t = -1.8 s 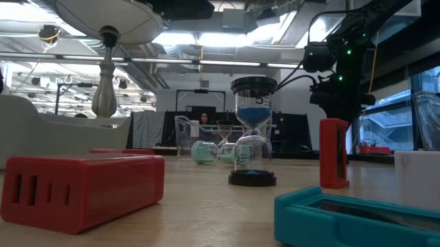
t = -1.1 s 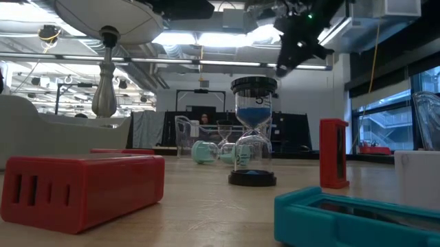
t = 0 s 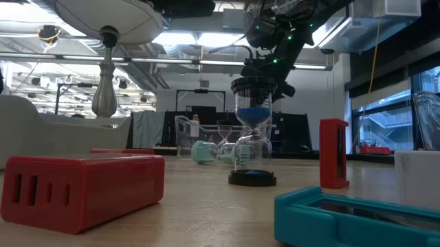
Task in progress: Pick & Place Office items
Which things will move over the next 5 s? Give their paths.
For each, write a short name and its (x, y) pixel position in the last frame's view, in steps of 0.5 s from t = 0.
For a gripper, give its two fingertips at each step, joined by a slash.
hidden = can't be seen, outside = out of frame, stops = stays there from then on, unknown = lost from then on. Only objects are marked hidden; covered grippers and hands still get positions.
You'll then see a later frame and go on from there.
red rectangular charger block: (334, 153) (334, 153) (334, 153) (334, 153) (334, 153) (334, 153) (334, 153) (334, 153) (334, 153) (334, 153) (360, 131)
black-capped hourglass with orange sand: (252, 127) (250, 135) (249, 139) stops
robot's right gripper: (250, 111)/(258, 112) (248, 121)/(256, 122) (250, 122)/(258, 122) (249, 122)/(258, 122) (246, 119)/(257, 120) (255, 79)/(263, 81) (294, 86)/(287, 91) (328, 104)/(305, 109) (346, 104)/(311, 108) (346, 145)/(309, 142) (360, 134)/(345, 136)

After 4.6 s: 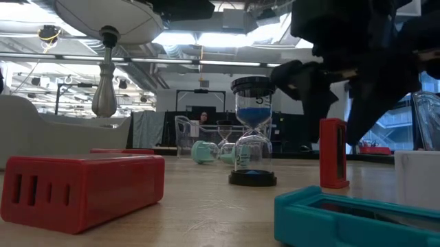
red rectangular charger block: (334, 153) (366, 126) (398, 99) (430, 72) hidden hidden hidden hidden hidden hidden hidden
robot's right gripper: (346, 144)/(312, 142) (359, 118)/(344, 121) (359, 38)/(352, 43) (433, 70)/(425, 75) outside outside outside outside outside outside/(382, 20) (374, 11)/(360, 44)

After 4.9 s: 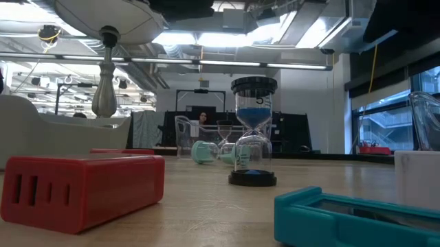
mint green hourglass: (220, 152) (220, 152) (220, 152) (220, 152) (219, 152) (231, 118) (250, 78) (262, 59) (263, 58) (262, 59) (256, 65)
robot's left gripper: (214, 14)/(213, 5) (217, 84)/(217, 83) (213, 133)/(200, 141) (209, 152)/(192, 162) (206, 153)/(195, 160) (216, 128)/(213, 132) (232, 92)/(233, 89) (246, 77)/(248, 73) (246, 76)/(249, 72) (248, 74)/(253, 68) (215, 38)/(227, 32)
robot's right gripper: (380, 8)/(365, 41) (369, 31)/(349, 57) (378, 62)/(357, 74) (374, 66)/(352, 77) (373, 66)/(352, 77) (340, 70)/(331, 72) (297, 63)/(293, 60) (282, 51)/(275, 52) (281, 50)/(276, 52) (278, 48)/(275, 50) (277, 61)/(277, 64)

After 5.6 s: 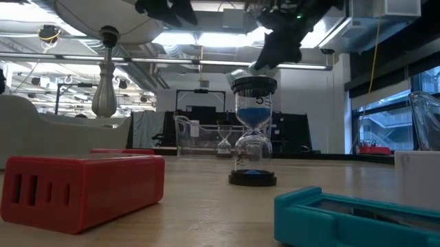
mint green hourglass: (250, 72) (242, 106) (243, 114) (242, 120) (242, 126) (241, 129) (242, 131) (236, 133) (233, 133) (231, 134) (230, 136)
robot's left gripper: (182, 27)/(196, 26) (165, 18)/(179, 28) (158, 13)/(172, 26) (158, 13)/(171, 27) (157, 17)/(170, 30) (157, 17)/(170, 30) (157, 17)/(170, 30) (157, 17)/(170, 31) stops
robot's right gripper: (256, 69)/(261, 73) (247, 97)/(251, 98) (248, 105)/(252, 106) (246, 117)/(251, 116) (244, 117)/(249, 118) (243, 122)/(248, 122) (240, 121)/(246, 121) (230, 115)/(235, 117) (226, 114)/(233, 115) (225, 121)/(231, 121) (225, 121)/(232, 121)

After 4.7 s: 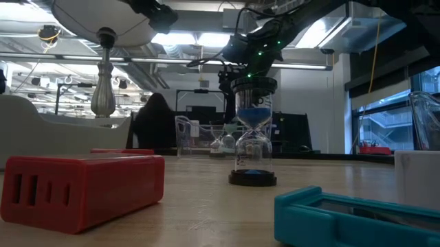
black-capped hourglass with blue sand: (253, 131) (253, 131) (253, 131) (253, 131) (253, 131) (253, 131) (253, 131) (253, 131) (254, 131) (246, 116) (225, 79)
robot's left gripper: (155, 20)/(168, 33) (155, 20)/(168, 33) (155, 19)/(167, 34) (185, 31)/(197, 32) (217, 50)/(222, 38) (249, 50)/(237, 32) (262, 87)/(246, 68) (263, 95)/(245, 77) (271, 106)/(254, 90) (268, 104)/(258, 94) (238, 52)/(248, 48)
robot's right gripper: (225, 121)/(232, 121) (224, 121)/(232, 121) (236, 104)/(244, 103) (264, 51)/(268, 56) (302, 54)/(304, 61) (321, 71)/(321, 78) (314, 68)/(316, 75) stops

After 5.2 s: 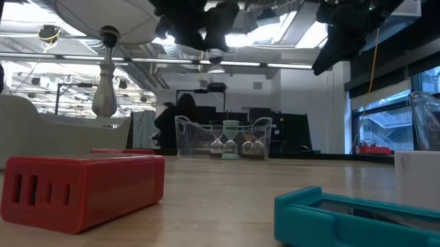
black-capped hourglass with blue sand: (216, 64) (207, 92) (199, 117) (201, 127) (201, 132) (200, 137) stops
robot's left gripper: (210, 51)/(225, 51) (196, 83)/(212, 84) (194, 105)/(209, 106) (196, 116)/(211, 116) (194, 118)/(209, 119) (193, 118)/(210, 119) (195, 109)/(211, 110) (239, 65)/(252, 60) (219, 65)/(209, 52) (156, 110)/(141, 101) (142, 141)/(119, 141)

